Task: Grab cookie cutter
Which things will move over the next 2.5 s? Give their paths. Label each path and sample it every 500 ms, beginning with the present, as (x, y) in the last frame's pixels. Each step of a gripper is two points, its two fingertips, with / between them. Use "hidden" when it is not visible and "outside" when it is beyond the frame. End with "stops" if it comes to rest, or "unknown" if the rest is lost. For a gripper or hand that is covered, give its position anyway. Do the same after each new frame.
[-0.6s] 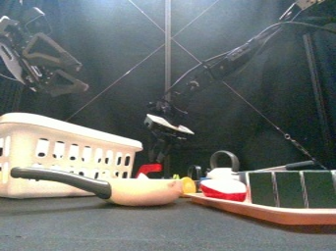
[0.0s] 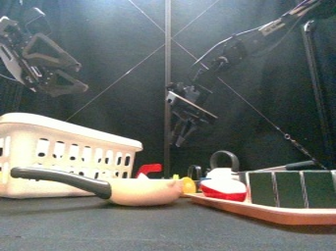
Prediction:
right gripper: (171, 145)/(178, 147) (191, 149)/(199, 151) (190, 158)/(201, 161) (190, 168)/(203, 170) (190, 179)/(207, 180) (194, 181)/(204, 182)

